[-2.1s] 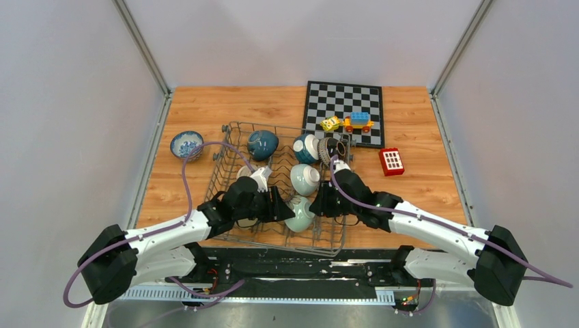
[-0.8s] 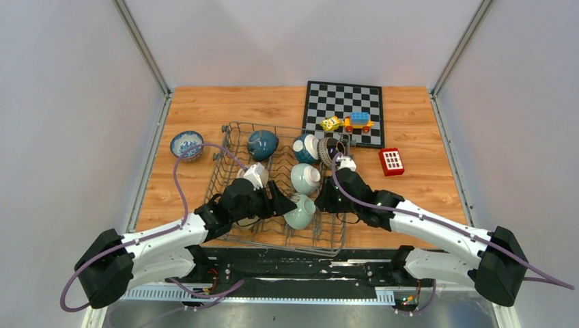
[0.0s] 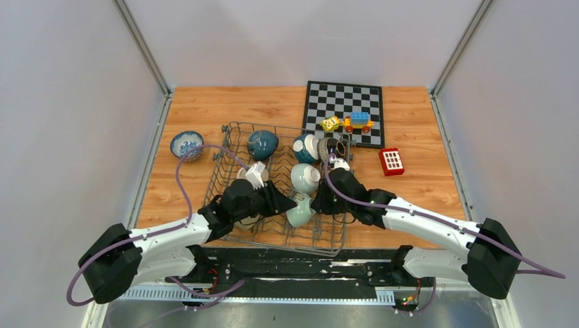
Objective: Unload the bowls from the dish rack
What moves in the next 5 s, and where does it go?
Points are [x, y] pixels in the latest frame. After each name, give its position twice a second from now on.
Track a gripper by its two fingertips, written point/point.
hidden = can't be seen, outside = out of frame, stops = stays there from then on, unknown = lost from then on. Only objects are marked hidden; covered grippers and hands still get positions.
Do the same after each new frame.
light green bowl: [300, 210] [301, 210] [302, 211] [302, 210] [302, 197] [302, 176] [292, 170] [301, 194] [307, 203] stops
robot's left gripper: [292, 205]/[296, 204] [298, 203]/[301, 203] [301, 205]/[301, 205] [302, 204]/[302, 204] [302, 201]/[302, 201] [301, 182]/[301, 182] [292, 190]/[292, 192] [300, 217]/[299, 218] [301, 223]/[301, 224] stops
robot's right gripper: [312, 205]/[316, 205] [314, 205]/[318, 205] [315, 206]/[320, 205] [318, 199]/[329, 199] [325, 192]/[338, 190] [346, 170]/[364, 164] [344, 162]/[360, 152] [327, 177]/[338, 168] [320, 189]/[330, 180] [316, 189]/[323, 183] [319, 192]/[321, 189]

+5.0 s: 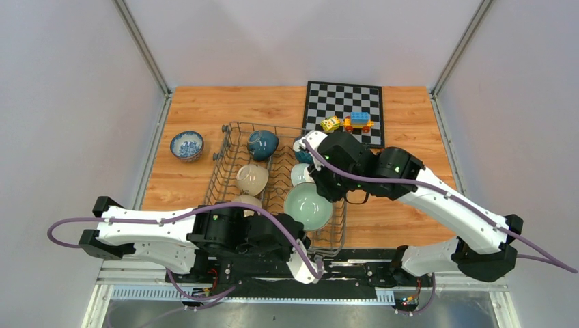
light green bowl: [308, 207] [326, 197] [333, 190] [335, 185] [333, 186] [331, 187] [331, 187] [325, 193] [325, 195] [323, 196] [331, 192]
robot's left gripper: [302, 227]/[302, 228] [302, 192]/[302, 227] [287, 168]/[313, 180] [305, 183]/[320, 183] [309, 182]/[321, 181] [311, 182]/[314, 181] [313, 183]/[313, 183] [306, 188]/[306, 188] [306, 190]/[306, 190] [305, 191]/[305, 191] [284, 184]/[312, 183]
robot's right gripper: [319, 192]/[321, 190] [337, 185]/[337, 185] [360, 177]/[360, 177] [355, 178]/[355, 178] [352, 180]/[352, 180] [350, 181]/[350, 181] [350, 182]/[351, 181] [336, 183]/[348, 179] [337, 185]/[346, 182] [340, 189]/[342, 188] [349, 183]/[349, 183]

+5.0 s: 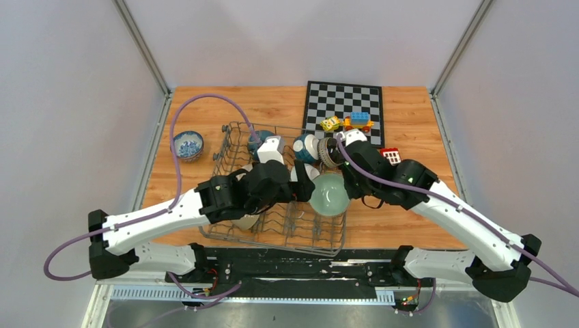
light green bowl: [329, 195] [383, 126] [407, 127] [418, 140] [416, 143] [417, 145] [417, 145] hidden hidden [417, 145] [417, 145]
robot's left gripper: [285, 184]/[313, 184] [255, 178]/[283, 181] [251, 184]/[278, 189] [255, 187]/[281, 193] [260, 189]/[286, 195] [261, 190]/[287, 197] [262, 192]/[288, 200] [263, 187]/[289, 194] [259, 183]/[285, 189] [274, 186]/[294, 184] [283, 183]/[298, 179]
robot's right gripper: [348, 185]/[348, 185] [404, 131]/[404, 131] [422, 137]/[422, 137] [430, 149]/[430, 149] [427, 155]/[427, 155] [424, 150]/[432, 160] [426, 115]/[443, 135] [349, 117]/[374, 118] [321, 199]/[343, 189] [318, 185]/[338, 182] [313, 179]/[324, 180]

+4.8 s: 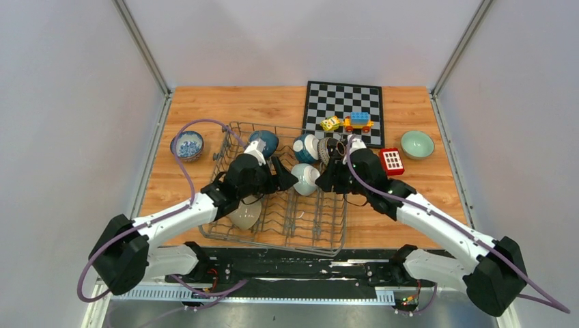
robot's left gripper: [281, 182]/[297, 179] [284, 182]/[298, 178] [290, 180]/[301, 177] [292, 180]/[302, 178] [294, 179]/[302, 177] [299, 177]/[304, 176] [302, 177]/[304, 176] [303, 176]/[305, 175] [304, 175]/[305, 175] stops
robot's right gripper: [317, 181]/[328, 180] [311, 175]/[321, 176] stops

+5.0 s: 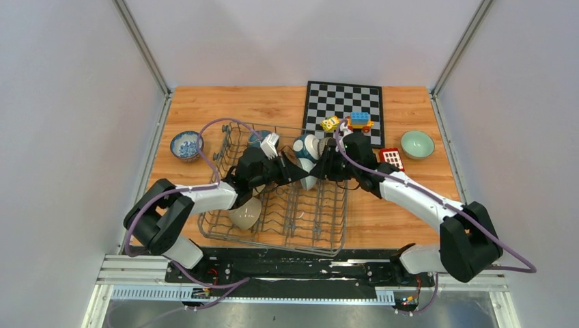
pale blue-green bowl: [308, 174] [305, 177] [301, 175] [295, 174] [297, 177] [299, 179] [298, 177] [302, 189] [301, 204] [302, 208] [303, 211]
robot's left gripper: [308, 174]/[308, 174] [306, 175]/[306, 175] [303, 174]/[303, 174] [293, 167]/[293, 167] [302, 185]/[302, 185] [305, 184]/[305, 184] [305, 194]/[305, 194] [301, 209]/[301, 209] [295, 224]/[295, 224] [296, 229]/[296, 229] [297, 231]/[297, 231]
robot's right gripper: [310, 173]/[319, 174] [315, 171]/[328, 173] [325, 166]/[340, 166] [342, 165]/[361, 163] [333, 177]/[350, 176] [333, 182]/[350, 181] [342, 180]/[362, 177] [340, 174]/[358, 165] [312, 182]/[321, 170] [307, 193]/[314, 182] [308, 193]/[312, 185]

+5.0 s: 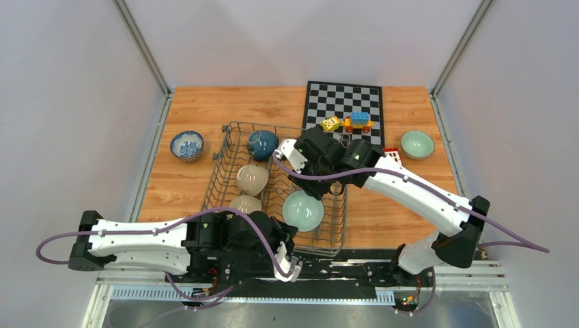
pale blue-green bowl: [303, 211] [303, 210] [306, 208] [319, 195] [328, 183] [328, 180] [327, 181] [327, 182] [326, 184] [328, 185] [344, 170]
robot's left gripper: [297, 231]/[297, 231] [297, 231]/[297, 231] [297, 225]/[295, 231] [282, 184]/[299, 213] [294, 177]/[321, 175] [296, 180]/[315, 178] [303, 177]/[310, 177] [310, 177]/[310, 177] [308, 180]/[308, 180] [307, 181]/[307, 181] [286, 175]/[314, 176]
robot's right gripper: [308, 194]/[312, 185] [308, 195]/[311, 190] [310, 193]/[310, 193] [339, 180]/[339, 180] [347, 176]/[347, 176] [346, 175]/[346, 175] [346, 176]/[346, 176] [345, 177]/[346, 177] [342, 177]/[347, 176] [342, 179]/[342, 179] [372, 160]/[372, 160]

